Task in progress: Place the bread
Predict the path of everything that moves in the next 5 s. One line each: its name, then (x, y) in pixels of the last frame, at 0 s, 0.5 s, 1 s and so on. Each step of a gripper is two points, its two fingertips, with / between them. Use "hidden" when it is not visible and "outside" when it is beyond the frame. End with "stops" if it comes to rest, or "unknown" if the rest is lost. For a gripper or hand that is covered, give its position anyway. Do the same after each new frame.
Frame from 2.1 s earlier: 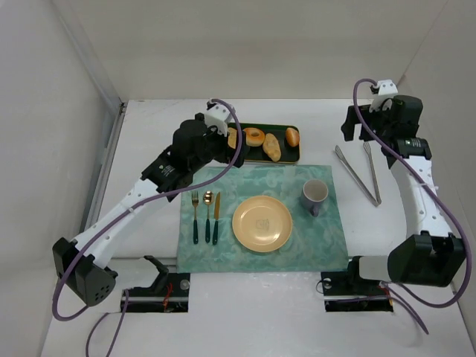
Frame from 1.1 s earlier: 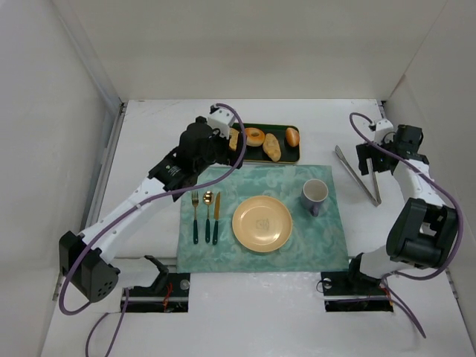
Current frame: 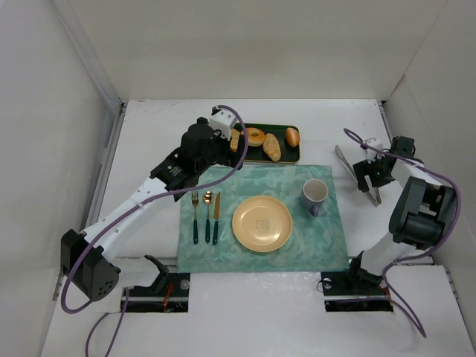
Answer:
metal tongs: (362, 174) (361, 174) (362, 172) (365, 153) (337, 133) (313, 134) (314, 138) (313, 144) (313, 142) (304, 161) (292, 198)
small oval bun: (292, 137) (292, 137) (292, 137) (292, 137) (292, 137) (292, 137) (292, 137) (292, 137) (289, 131) (274, 154) (261, 200)
robot's left gripper: (219, 138)/(246, 150) (219, 139)/(245, 151) (219, 138)/(245, 151) (220, 139)/(246, 151) (221, 139)/(247, 152) (219, 137)/(246, 150) (218, 136)/(245, 149) (218, 136)/(245, 149) (218, 136)/(245, 149) (216, 135)/(243, 147) (210, 133)/(238, 144)
robot's right gripper: (360, 188)/(380, 180) (360, 190)/(377, 183) (364, 188)/(374, 185) (368, 166)/(379, 162) (352, 143)/(362, 137) (319, 147)/(328, 141) (317, 150)/(326, 145) (318, 155)/(327, 151) (319, 154)/(326, 151) (314, 169)/(318, 161) (315, 206)/(316, 198)

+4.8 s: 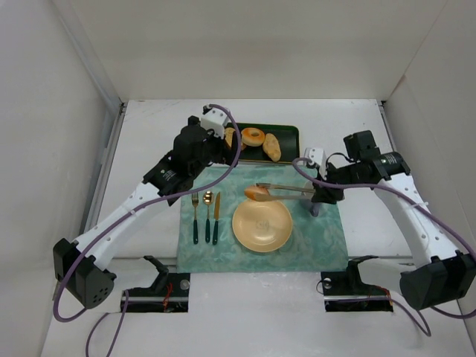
metal tongs: (290, 193) (294, 205) (296, 206) (295, 175) (289, 149) (283, 142) (279, 144) (275, 146) (276, 158) (280, 179) (284, 200)
small oval bun: (257, 193) (265, 209) (268, 213) (269, 209) stops
golden bagel: (253, 137) (253, 137) (253, 137) (253, 137) (253, 137) (253, 137) (252, 137) (252, 138) (252, 151) (253, 174) (253, 197)
robot's left gripper: (212, 134)/(240, 145) (209, 133)/(237, 143) (208, 133)/(237, 143) (208, 133)/(237, 143) (200, 131)/(230, 139) stops
robot's right gripper: (312, 199)/(313, 191) (317, 211)/(317, 202) (317, 212)/(318, 198) (312, 191)/(314, 178) (297, 155)/(303, 145) (289, 149)/(295, 138) (282, 154)/(287, 143) (283, 154)/(287, 147) (287, 148)/(291, 142) (295, 158)/(298, 151) (307, 200)/(307, 192)

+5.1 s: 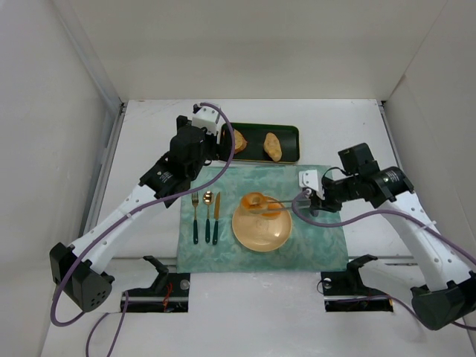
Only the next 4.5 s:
metal tongs: (286, 205) (289, 225) (290, 227) (291, 227) (308, 206) (336, 172) (364, 145) (361, 154) (357, 163) (355, 168)
golden bagel: (254, 203) (255, 228) (257, 231) stops
robot's right gripper: (309, 207)/(309, 199) (310, 224)/(308, 217) (312, 227)/(309, 217) (312, 228)/(309, 217) (313, 227)/(311, 215) (319, 159)/(326, 151) (363, 155)/(373, 153) (359, 173)/(368, 171) (355, 179)/(372, 177) (367, 155)/(395, 148)

